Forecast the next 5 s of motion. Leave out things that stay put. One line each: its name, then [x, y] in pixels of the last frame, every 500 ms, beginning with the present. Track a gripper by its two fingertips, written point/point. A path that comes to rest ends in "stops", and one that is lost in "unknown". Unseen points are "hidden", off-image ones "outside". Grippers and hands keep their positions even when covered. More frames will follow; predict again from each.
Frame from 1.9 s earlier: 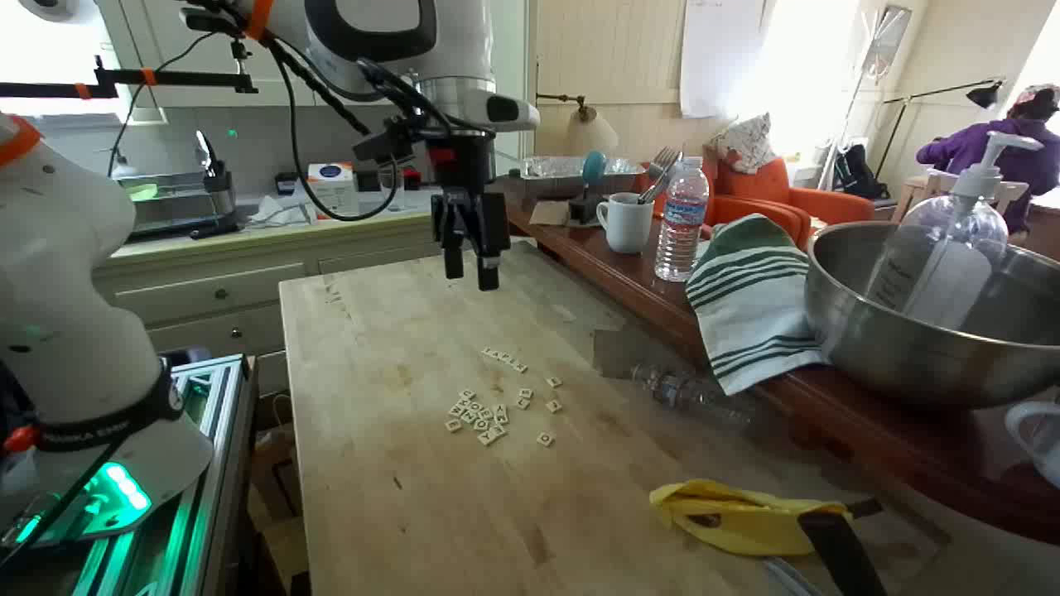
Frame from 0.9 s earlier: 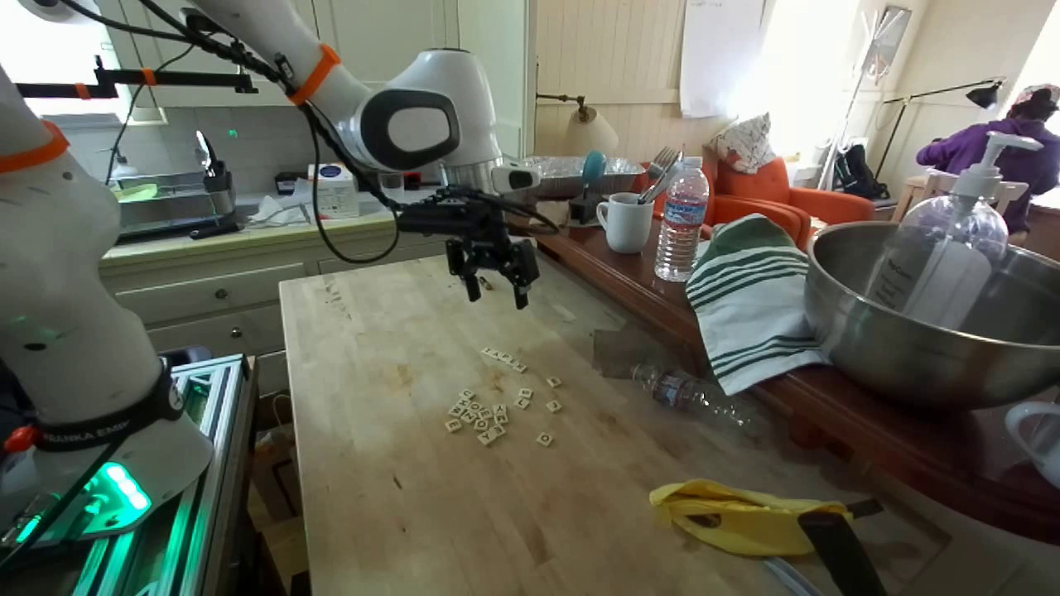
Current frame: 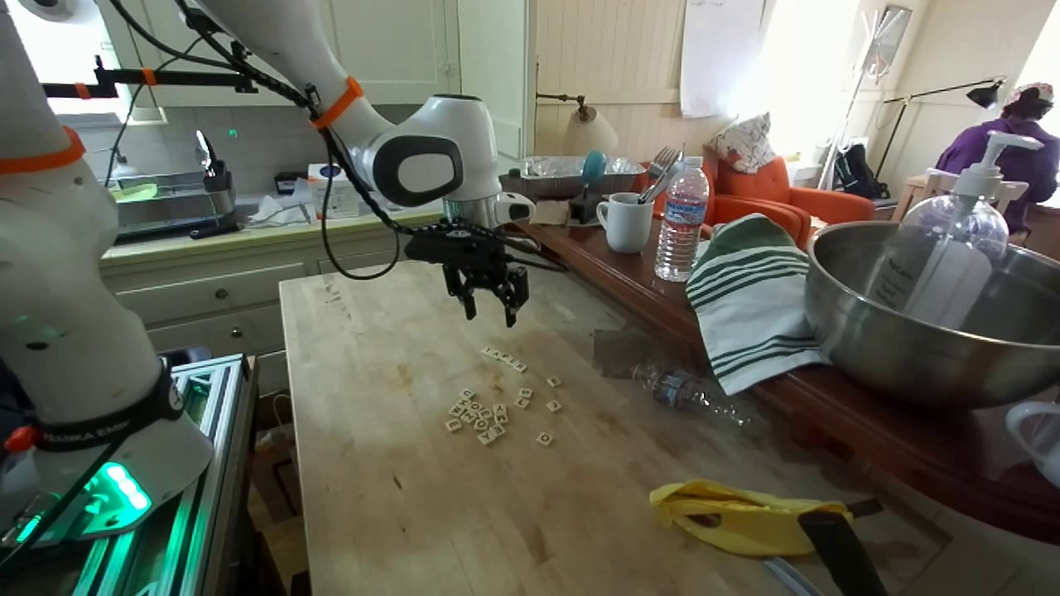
cream letter tile: [487, 351] [487, 351] [487, 351] [487, 351] [487, 351] [487, 354] [485, 364] [481, 383] stops
gripper: [511, 324]/[473, 317] [501, 337]/[489, 334] [496, 347]/[496, 347] [497, 346]/[497, 346] [497, 347]/[497, 347] [498, 351]/[497, 351] [494, 361]/[494, 361] [487, 388]/[487, 388] [494, 380]/[494, 380] [499, 360]/[499, 360] [500, 354]/[499, 354]

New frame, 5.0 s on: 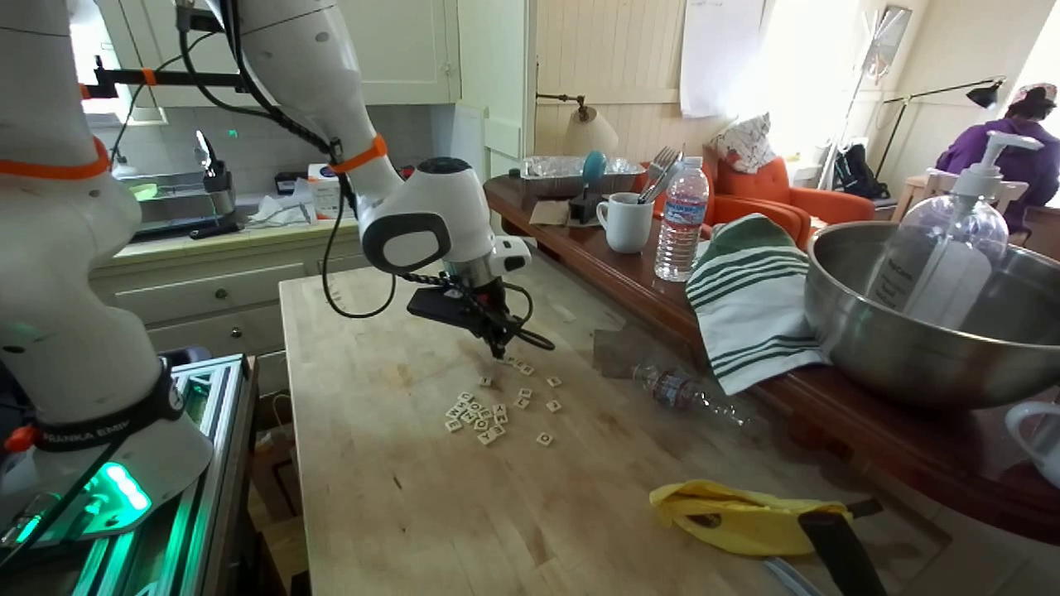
gripper: [500, 354]/[499, 354] [501, 358]/[501, 358] [497, 366]/[496, 366] [510, 352]/[510, 352] [516, 348]/[516, 348] [522, 355]/[522, 355] [515, 346]/[515, 346] [502, 347]/[502, 346] [496, 341]/[496, 341] [499, 352]/[498, 352] [503, 358]/[503, 358]

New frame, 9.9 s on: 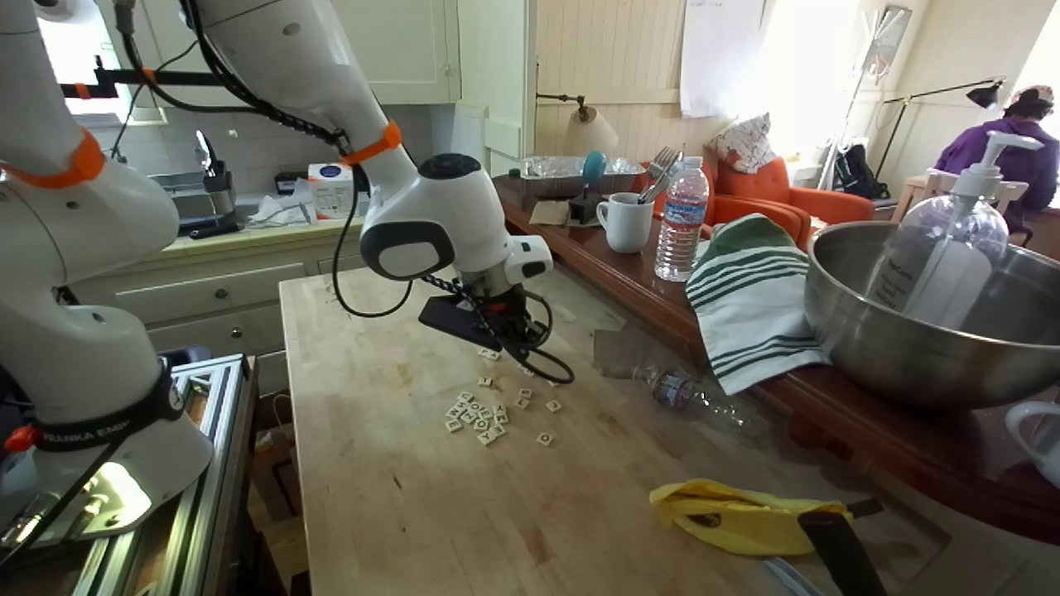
cream letter tile: [530, 371] [530, 371] [530, 371] [532, 371] [523, 372] [512, 373] [507, 367] [503, 360] stops
gripper: [523, 358]/[522, 358] [529, 365]/[529, 365] [533, 366]/[533, 365] [537, 365]/[537, 365] [525, 369]/[525, 369] [515, 367]/[514, 367] [508, 356]/[507, 356] stops

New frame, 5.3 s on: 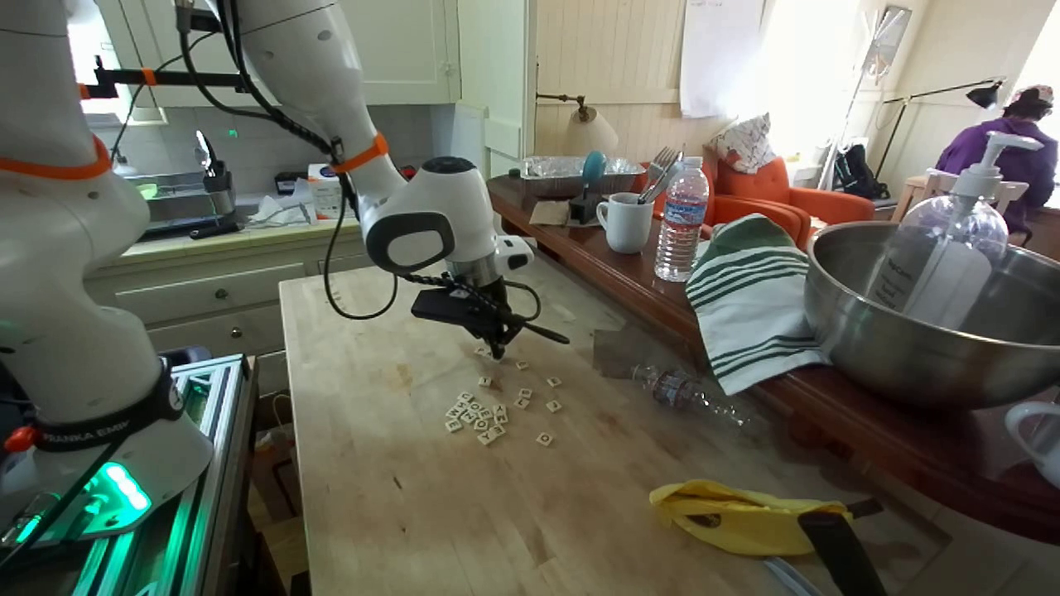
gripper: [500, 354]/[500, 354] [500, 351]/[499, 351] [504, 348]/[504, 348] [493, 356]/[493, 356] [488, 369]/[488, 369] [486, 377]/[486, 377] [486, 381]/[486, 381] [489, 380]/[488, 380] [493, 380]/[493, 380] [501, 376]/[501, 376] [507, 369]/[507, 369]

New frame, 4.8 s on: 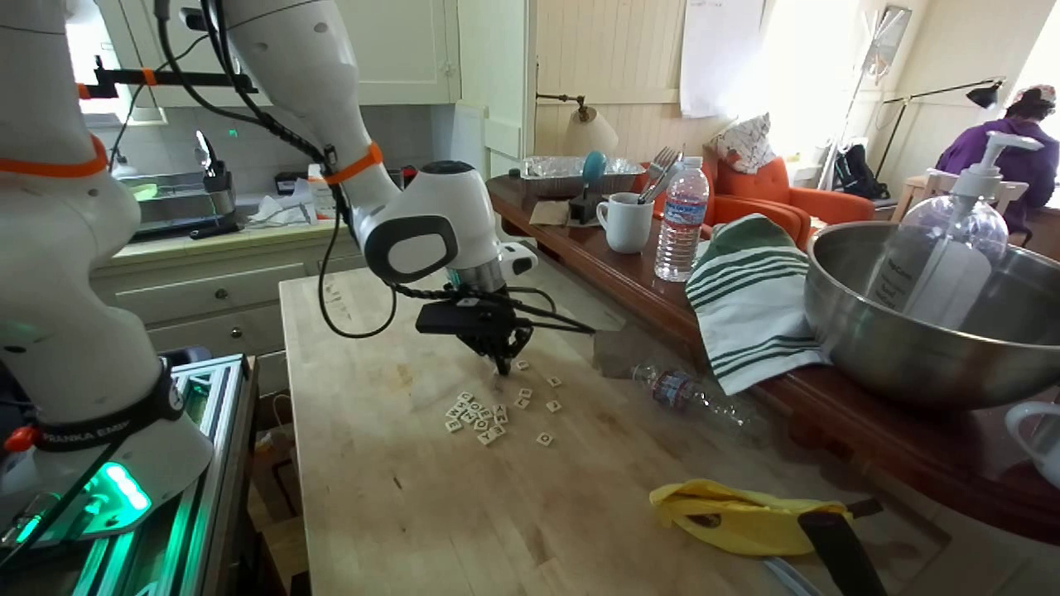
gripper: [506, 371]/[505, 371] [509, 367]/[509, 367] [510, 366]/[510, 366] [510, 363]/[509, 363] [509, 362]/[508, 362] [508, 361]/[508, 361] [508, 356]/[507, 356] [511, 366]/[510, 365] [492, 387]/[492, 387] [491, 395]/[491, 395] [493, 403]/[493, 403]

